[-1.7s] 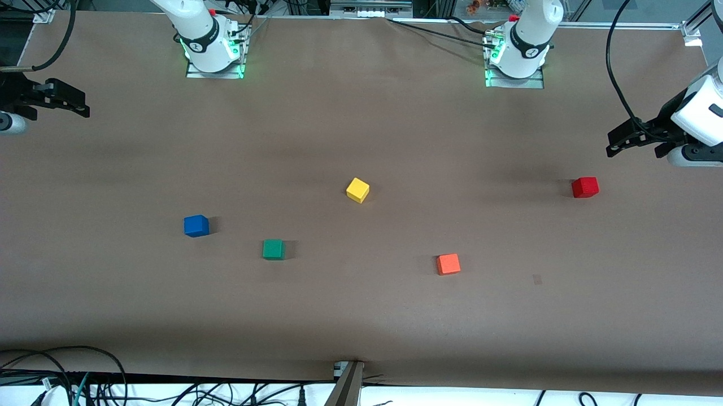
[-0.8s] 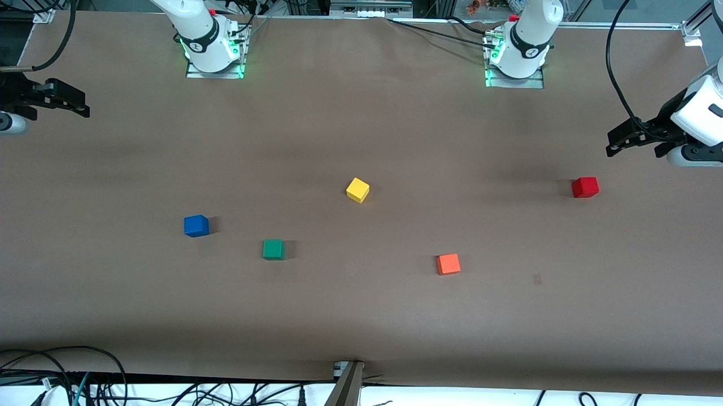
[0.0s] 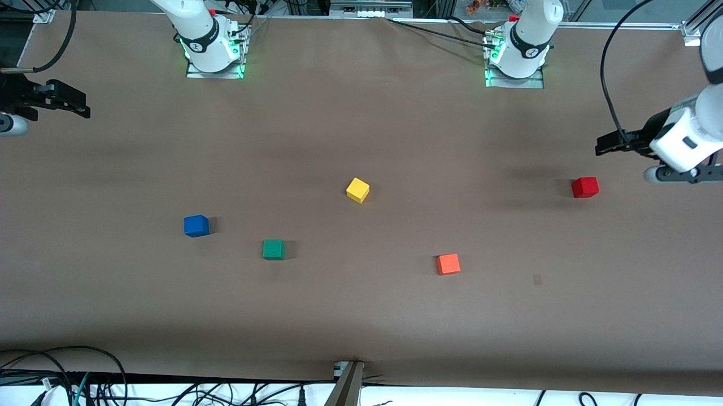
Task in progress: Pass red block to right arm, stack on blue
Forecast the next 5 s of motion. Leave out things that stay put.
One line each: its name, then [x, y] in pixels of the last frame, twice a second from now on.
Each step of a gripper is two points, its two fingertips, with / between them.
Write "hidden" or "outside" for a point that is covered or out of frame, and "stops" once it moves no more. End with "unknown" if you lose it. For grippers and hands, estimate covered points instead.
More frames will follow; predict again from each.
red block: [585, 187] [585, 187] [585, 187] [585, 187] [585, 187] [585, 187] [584, 186] [584, 183] [570, 188] [538, 192] [477, 197]
robot's left gripper: [597, 151]/[638, 150] [588, 171]/[623, 168] [584, 188]/[617, 188] [577, 183]/[608, 185] [574, 184]/[605, 185] [571, 186]/[600, 187] [574, 188]/[592, 189] [574, 179]/[591, 183] [581, 182]/[597, 189] [529, 182]/[540, 197] [475, 185]/[481, 205]
robot's right gripper: [38, 116]/[86, 114] [38, 116]/[86, 114] [37, 117]/[85, 114] [37, 118]/[85, 116] [37, 119]/[85, 116] [39, 120]/[87, 118] [44, 122]/[91, 119] [48, 126]/[94, 123] [56, 131]/[101, 127] [63, 135]/[106, 131] [103, 146]/[139, 139]

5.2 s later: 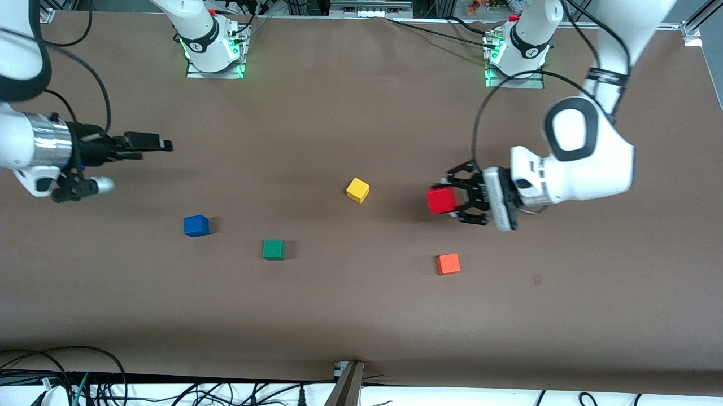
red block: [442, 201] [384, 189] [353, 180] [327, 182] [315, 177] [314, 177] [314, 177] [305, 181] [295, 185] [273, 191] [234, 203]
robot's left gripper: [433, 188]/[439, 209] [371, 178]/[376, 201] [347, 169]/[351, 192] [318, 173]/[321, 195] [306, 167]/[309, 190] [306, 168]/[310, 191] [306, 168]/[310, 191] [306, 169]/[309, 192] [309, 161]/[316, 200] [318, 166]/[325, 206] [328, 171]/[333, 211]
robot's right gripper: [142, 154]/[170, 146] [208, 170]/[220, 163] [254, 181]/[253, 180] [292, 193]/[288, 191] [302, 194]/[298, 191] [308, 189]/[303, 187] [314, 185]/[310, 182] [316, 183]/[314, 182] [309, 187]/[306, 185] [272, 199]/[275, 194] [226, 211]/[238, 204]

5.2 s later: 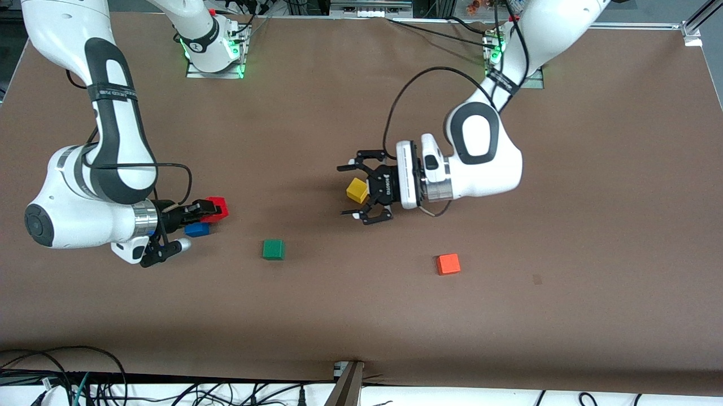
red block: [215, 209] [188, 222] [181, 224] [182, 221] [185, 220] stops
robot's left gripper: [338, 171]/[341, 212] [379, 168]/[375, 208] [403, 152]/[397, 188] [422, 144]/[423, 179] [457, 158]/[468, 189] [503, 166]/[527, 196] [553, 170]/[589, 196] [570, 170]/[616, 175] [596, 146]/[644, 145] [602, 142]/[650, 140] [600, 140]/[647, 138]
robot's right gripper: [204, 217]/[218, 210] [174, 230]/[192, 222] [170, 233]/[188, 226] [174, 228]/[192, 223] [177, 225]/[195, 221] [176, 225]/[196, 221] [158, 227]/[191, 220] [131, 212]/[168, 205] [101, 177]/[141, 174] [83, 140]/[127, 138] [52, 107]/[98, 107]

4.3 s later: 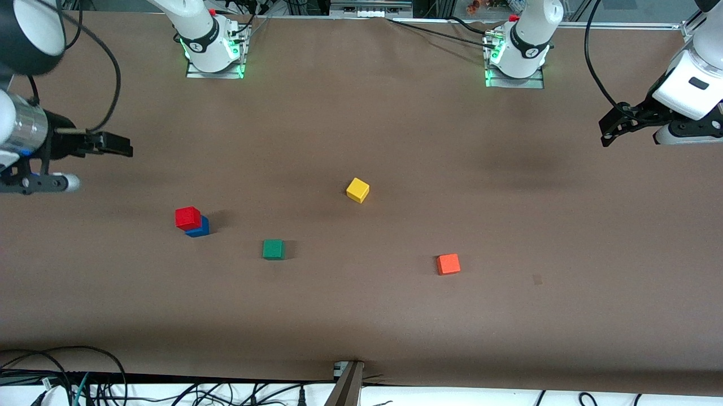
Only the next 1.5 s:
robot's right gripper: [86, 152]/[129, 152] [59, 115]/[104, 115] [46, 98]/[95, 98] [51, 106]/[99, 107]

